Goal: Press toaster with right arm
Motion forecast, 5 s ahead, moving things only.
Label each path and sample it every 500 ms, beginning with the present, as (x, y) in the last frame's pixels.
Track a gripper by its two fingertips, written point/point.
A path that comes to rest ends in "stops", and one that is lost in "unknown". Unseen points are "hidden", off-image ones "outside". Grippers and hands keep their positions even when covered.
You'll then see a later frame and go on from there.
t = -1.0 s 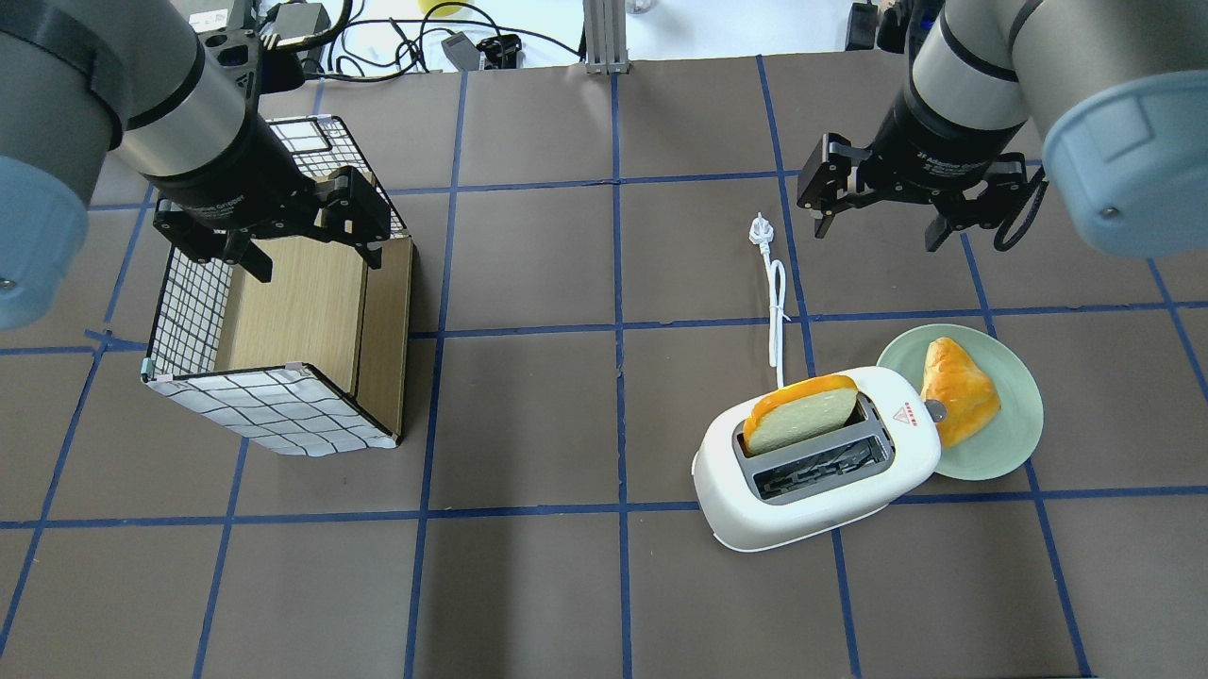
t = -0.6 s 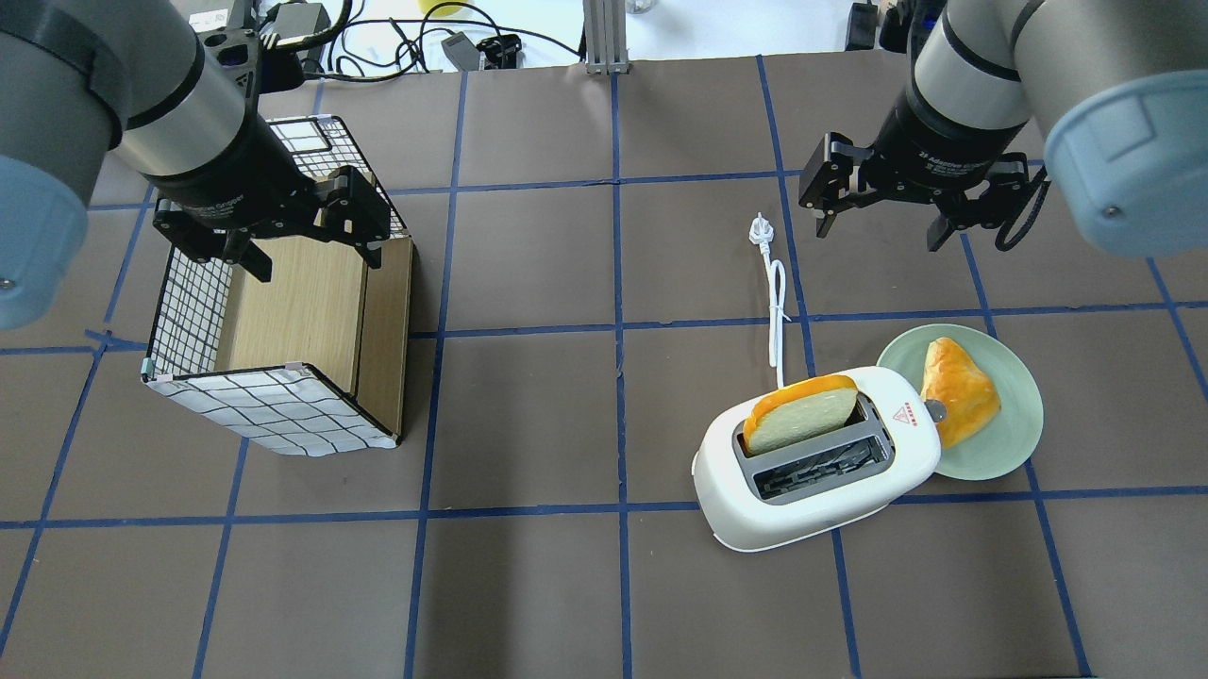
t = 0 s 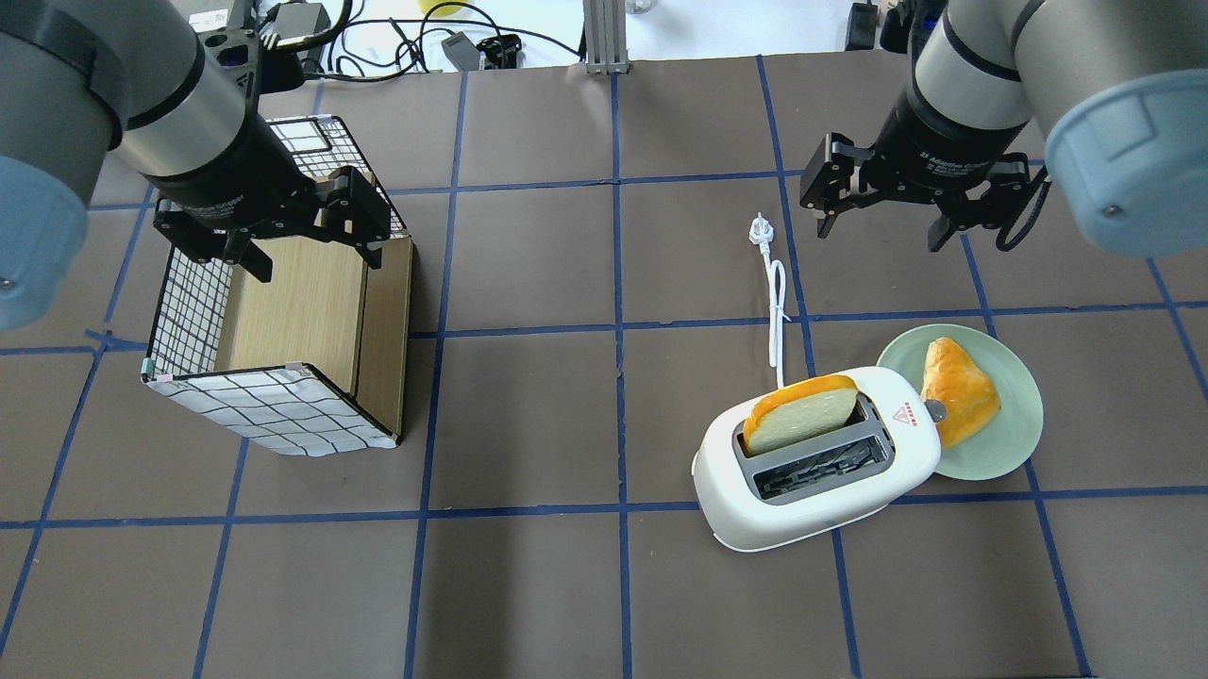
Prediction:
robot's right gripper: (828, 228)/(928, 242) (832, 230)/(932, 243) (833, 231)/(933, 244) (835, 231)/(935, 244) (869, 235)/(936, 242) (942, 240)/(943, 240) (963, 283)/(963, 283) (951, 332)/(951, 332) (946, 368)/(947, 368) (941, 389)/(941, 389) (940, 393)/(940, 393)

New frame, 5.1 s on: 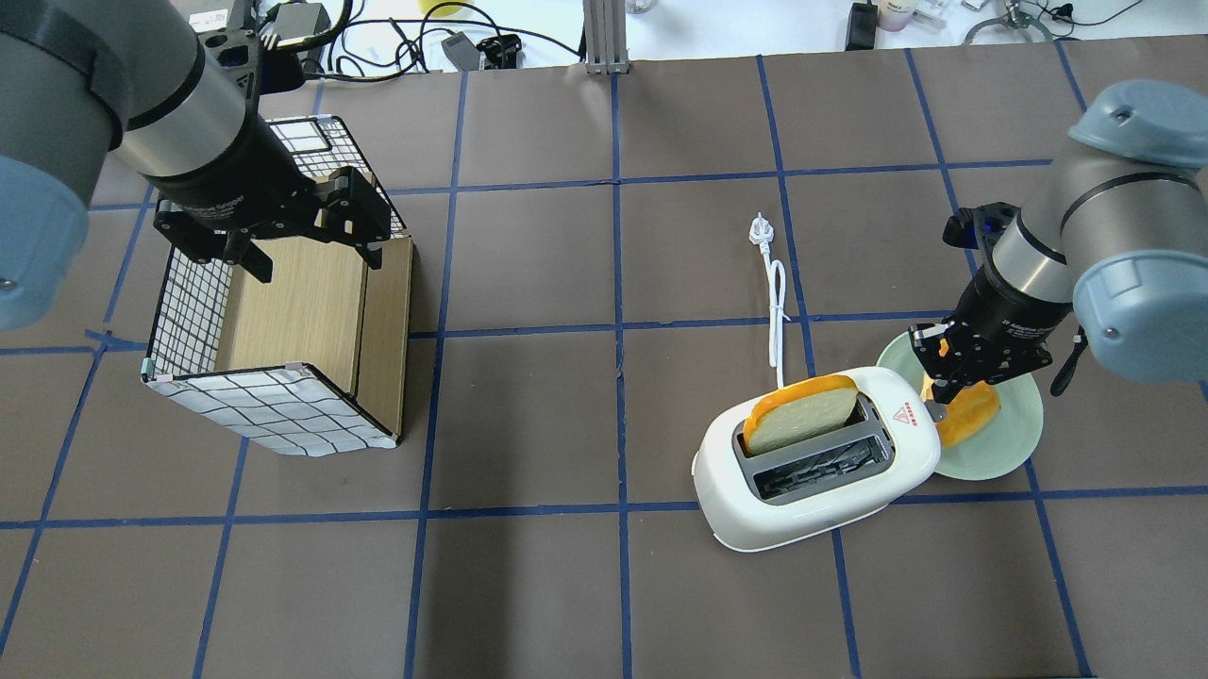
robot's right gripper: (940, 394)/(940, 395) (941, 404)/(941, 404) (938, 403)/(938, 403) (929, 403)/(929, 403) (922, 408)/(922, 408) (935, 385)/(937, 385) (933, 334)/(990, 342) (955, 249)/(1049, 260) (908, 230)/(1004, 243) (865, 237)/(962, 249) (861, 239)/(963, 251)

